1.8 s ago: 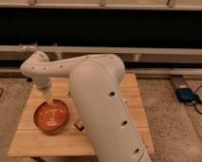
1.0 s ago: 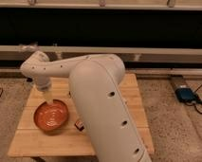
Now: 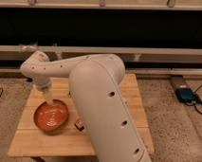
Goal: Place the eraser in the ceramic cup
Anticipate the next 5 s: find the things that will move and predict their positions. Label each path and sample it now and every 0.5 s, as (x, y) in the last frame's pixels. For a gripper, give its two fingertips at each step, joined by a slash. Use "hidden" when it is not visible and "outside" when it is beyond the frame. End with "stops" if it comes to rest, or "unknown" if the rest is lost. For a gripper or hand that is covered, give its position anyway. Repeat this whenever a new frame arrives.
white rectangular eraser: (117, 103) (117, 103) (117, 103) (117, 103) (117, 103) (117, 103) (117, 103) (117, 103) (117, 103) (118, 103) (115, 97)
robot's right gripper: (49, 104)/(44, 87) (50, 104)/(44, 87) (60, 107)/(54, 89) (78, 113)/(74, 94) (99, 117)/(97, 97) (114, 119)/(112, 99) (117, 114)/(112, 96) (118, 111)/(111, 95) (118, 111)/(110, 96) (116, 110)/(111, 101) (114, 105)/(114, 104)

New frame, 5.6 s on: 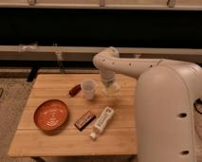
white rectangular eraser: (111, 89) (105, 80) (97, 77) (90, 78) (84, 79) (80, 83) (83, 85) (85, 84) (85, 83) (86, 82) (85, 81)
robot's right gripper: (107, 92)/(107, 91) (99, 82)/(99, 81) (92, 80)/(92, 79) (86, 80)/(85, 79) (80, 80)/(80, 79) (76, 84)/(76, 83) (78, 86)/(78, 84) (80, 84)/(80, 83) (80, 82)/(81, 81) (80, 88)/(82, 75) (79, 89)/(82, 73)

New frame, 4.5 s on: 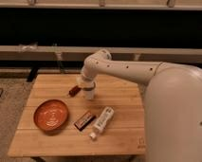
white rectangular eraser: (86, 82) (85, 81) (84, 82) (83, 82) (83, 83) (83, 83) (83, 83) (83, 83) (79, 85) hidden hidden
robot's right gripper: (80, 88)/(82, 75) (79, 89)/(82, 73) (77, 89)/(80, 73) (76, 90)/(80, 74) (77, 91)/(81, 75) (78, 94)/(83, 77) (78, 98)/(83, 82) (77, 100)/(83, 84) (76, 104)/(82, 87) (77, 106)/(83, 90) (77, 103)/(83, 87)

